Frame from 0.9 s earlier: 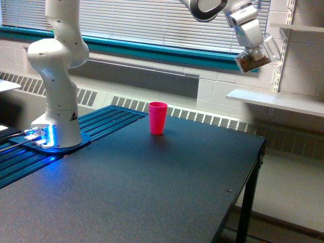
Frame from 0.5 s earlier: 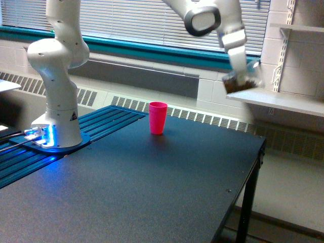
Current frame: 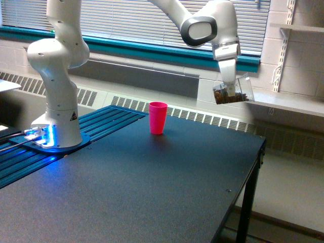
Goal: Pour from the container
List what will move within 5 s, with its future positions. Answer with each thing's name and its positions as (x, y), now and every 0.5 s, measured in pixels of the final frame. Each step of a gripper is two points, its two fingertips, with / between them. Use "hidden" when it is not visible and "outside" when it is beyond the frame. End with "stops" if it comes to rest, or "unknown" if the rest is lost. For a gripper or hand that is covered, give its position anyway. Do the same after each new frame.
clear plastic cup: (234, 90) (220, 86) (200, 84) (184, 81) (172, 78) (161, 80) (151, 83) (150, 83) (150, 83) (149, 84) (145, 87)
gripper: (232, 94)/(232, 93) (218, 89)/(218, 89) (198, 87)/(198, 87) (182, 84)/(182, 84) (170, 81)/(171, 81) (159, 83)/(160, 83) (150, 86)/(150, 86) (147, 85)/(148, 85) (148, 86)/(149, 86) (147, 85)/(148, 85) (143, 87)/(143, 87)

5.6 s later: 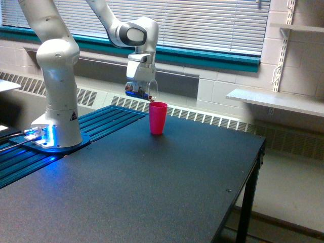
clear plastic cup: (142, 90) (141, 93) (143, 93) (144, 93) (144, 93) (144, 93) (143, 93) (144, 93) (144, 94) (147, 93) (149, 93)
gripper: (140, 91)/(141, 91) (140, 94)/(140, 94) (142, 94)/(142, 94) (142, 94)/(143, 94) (143, 94)/(143, 94) (142, 94)/(143, 94) (142, 94)/(142, 94) (143, 94)/(143, 94) (143, 95)/(143, 95) (146, 94)/(146, 94) (148, 94)/(148, 94)

